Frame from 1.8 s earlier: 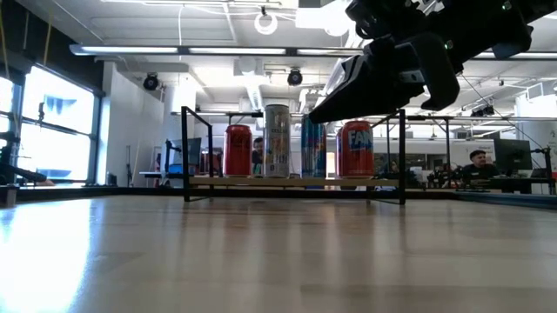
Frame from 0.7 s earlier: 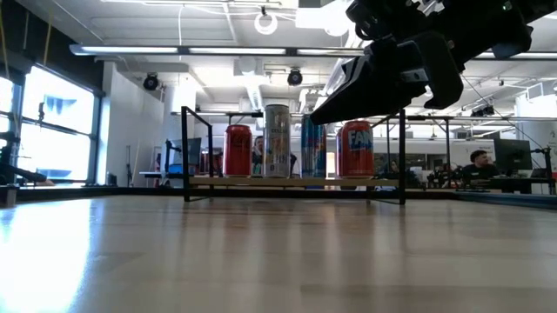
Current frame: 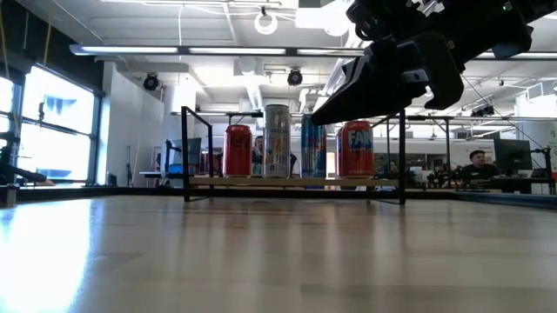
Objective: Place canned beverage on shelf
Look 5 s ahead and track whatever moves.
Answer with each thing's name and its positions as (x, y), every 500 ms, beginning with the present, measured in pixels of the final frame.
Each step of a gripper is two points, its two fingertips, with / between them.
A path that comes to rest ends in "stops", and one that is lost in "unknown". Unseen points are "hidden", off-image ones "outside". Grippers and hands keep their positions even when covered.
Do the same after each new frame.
red Coca-Cola can: hidden hidden hidden hidden hidden hidden hidden hidden hidden (27, 144) (100, 149)
robot's left gripper: outside outside outside outside outside outside outside outside outside outside (88, 128)/(88, 128)

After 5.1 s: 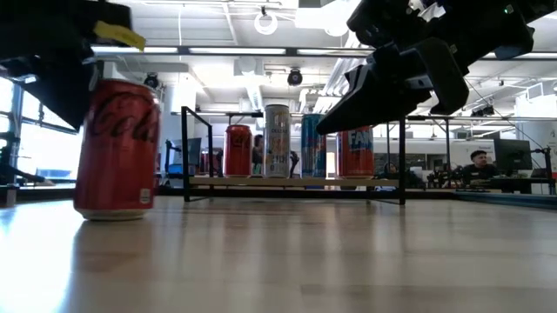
red Coca-Cola can: (118, 150) (123, 150) (138, 155) (145, 155) (145, 155) (145, 155) (145, 155) (146, 155) (148, 156) (151, 156) (156, 157)
robot's left gripper: (105, 131)/(105, 131) (70, 87)/(70, 87) (164, 109)/(164, 109) (199, 63)/(199, 63) (155, 21)/(149, 7) (154, 68)/(154, 51) (159, 90)/(165, 80) (158, 96)/(164, 86) (158, 94)/(162, 84) (148, 98)/(153, 86) (150, 108)/(155, 97)

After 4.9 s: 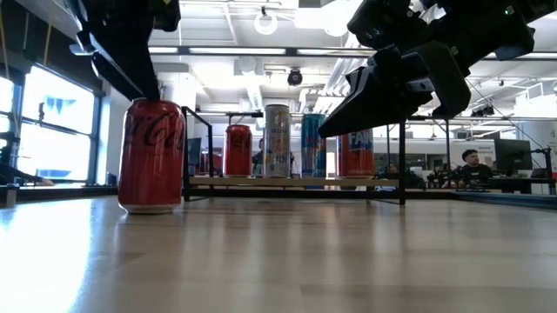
red Coca-Cola can: (152, 156) (171, 157) (191, 158) (194, 158) (198, 158) (206, 159) (209, 160) (218, 135) (227, 127) (230, 133) (232, 139)
robot's left gripper: (153, 102)/(159, 90) (160, 110)/(163, 103) (172, 102)/(175, 96) (189, 101)/(197, 89) (198, 112)/(206, 103) (206, 114)/(214, 105) (208, 115)/(214, 108) (214, 94)/(221, 86) (227, 87)/(236, 81) (226, 97)/(235, 93) (226, 109)/(234, 105)

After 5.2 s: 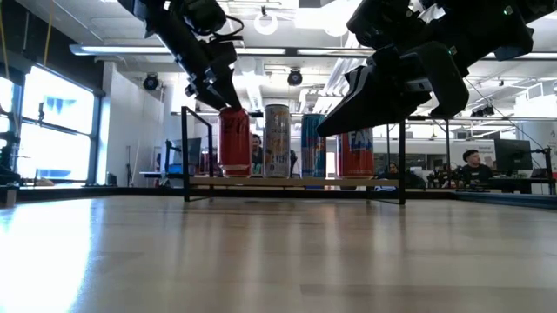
robot's left gripper: (228, 107)/(237, 103) (229, 107)/(239, 104) (229, 108)/(239, 105) (235, 119)/(243, 117) (230, 120)/(239, 117) (229, 120)/(240, 115) (225, 110)/(237, 106) (219, 87)/(225, 82) (200, 53)/(199, 52) (178, 54)/(178, 54) (153, 64)/(153, 64)
robot's right gripper: (320, 131)/(320, 131) (320, 131)/(320, 131) (320, 131)/(320, 131) (320, 131)/(320, 131) (320, 131)/(320, 131) (320, 131)/(320, 131) (320, 131)/(320, 131) (318, 127)/(318, 127) (334, 112)/(334, 112) (411, 98)/(411, 98) (425, 94)/(425, 94)

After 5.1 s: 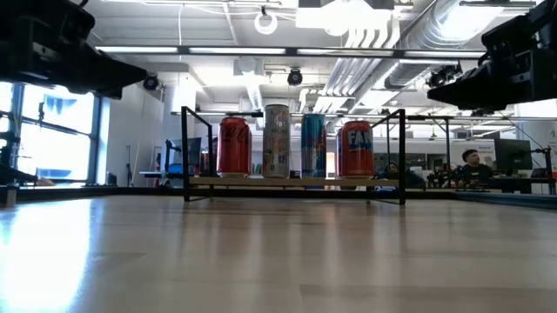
robot's left gripper: (148, 66)/(148, 66) (137, 58)/(137, 58) (146, 70)/(146, 70) (150, 76)/(150, 76) stops
robot's right gripper: (427, 93)/(427, 93) (431, 78)/(431, 78) (427, 80)/(427, 80) (424, 85)/(424, 85) stops

